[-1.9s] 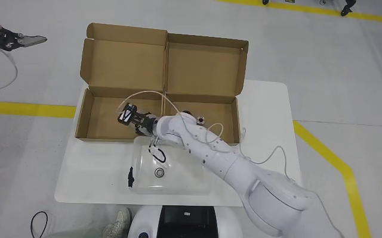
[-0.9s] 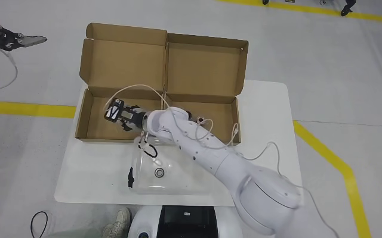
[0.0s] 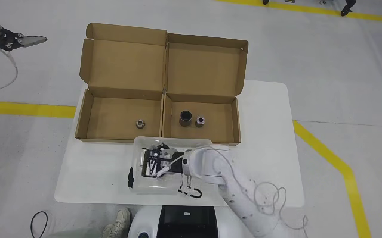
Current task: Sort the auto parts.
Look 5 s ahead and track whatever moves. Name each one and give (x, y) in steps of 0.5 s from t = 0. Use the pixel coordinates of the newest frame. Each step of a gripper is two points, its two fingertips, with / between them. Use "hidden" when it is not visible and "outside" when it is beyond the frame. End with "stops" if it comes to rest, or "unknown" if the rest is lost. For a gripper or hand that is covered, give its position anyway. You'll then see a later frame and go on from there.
tapered roller bearing: hidden hidden (159, 173) (159, 173) (158, 163) (156, 153) (154, 143) (158, 120) (159, 98) (148, 89) (146, 113)
robot's right gripper: (142, 171)/(145, 151) (157, 184)/(159, 163) (158, 188)/(160, 161) (157, 187)/(158, 162) (158, 174)/(159, 168) (149, 164)/(150, 159) (150, 151)/(152, 145) (154, 125)/(157, 118) (157, 107)/(160, 98) (143, 100)/(146, 89) (141, 123)/(143, 116)

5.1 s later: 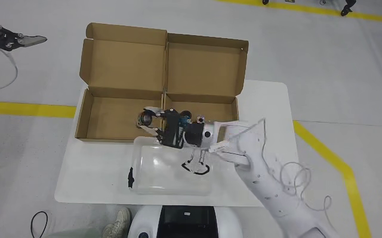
robot's right gripper: (140, 127)/(142, 120) (143, 131)/(145, 126) (139, 120)/(141, 116) (140, 119)/(142, 115) (139, 119)/(142, 113) (137, 124)/(145, 107) (125, 120)/(133, 103) (122, 124)/(137, 96) (150, 128)/(174, 92) (191, 133)/(222, 103) (214, 144)/(248, 116)

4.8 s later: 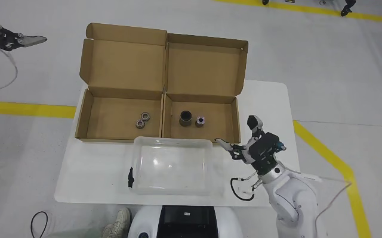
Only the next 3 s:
robot's right gripper: (214, 143)/(249, 116) (214, 144)/(248, 116) (224, 140)/(259, 116) (242, 162)/(275, 131) (265, 174)/(296, 140) stops

